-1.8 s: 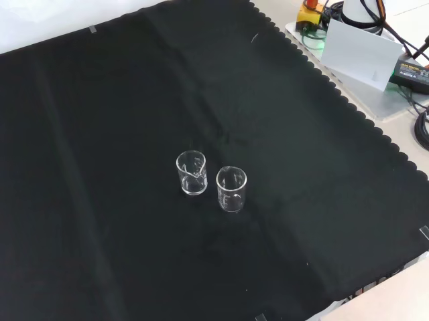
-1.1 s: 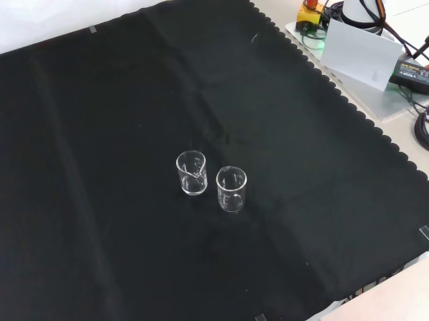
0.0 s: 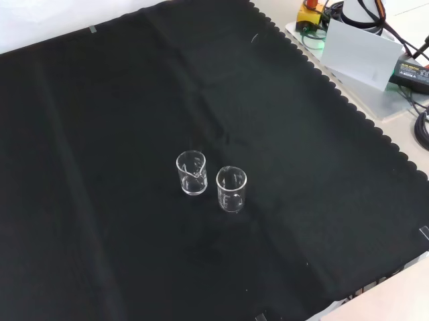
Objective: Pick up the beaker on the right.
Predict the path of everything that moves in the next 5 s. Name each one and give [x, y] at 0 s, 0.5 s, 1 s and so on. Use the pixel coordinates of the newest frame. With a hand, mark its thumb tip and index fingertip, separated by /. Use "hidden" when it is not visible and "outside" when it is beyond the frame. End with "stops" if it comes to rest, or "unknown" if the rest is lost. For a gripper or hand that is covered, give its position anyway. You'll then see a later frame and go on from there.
white and black robot hand: outside [214, 3]/[175, 1] [197, 27]/[160, 28] [183, 49]/[147, 52] [182, 69]/[142, 71] [195, 106]/[151, 113] [202, 119]/[157, 129] [206, 129]/[160, 141] [207, 136]/[160, 149] [209, 142]/[162, 157] [210, 148]/[164, 163]

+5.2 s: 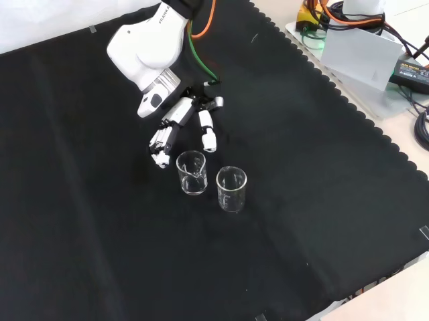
clear glass beaker: [192, 173] [192, 173] [192, 173] [193, 174] [193, 174] [193, 174] [193, 175] [193, 175] [197, 172] [191, 157] [193, 143]
white and black robot hand: [210, 149]/[164, 164] [212, 155]/[166, 171] [213, 158]/[167, 174] [213, 161]/[168, 178] [214, 165]/[169, 181] [214, 167]/[170, 183] [212, 168]/[170, 184] [213, 168]/[171, 185] [217, 168]/[182, 183] [212, 154]/[176, 167] [214, 141]/[178, 154]

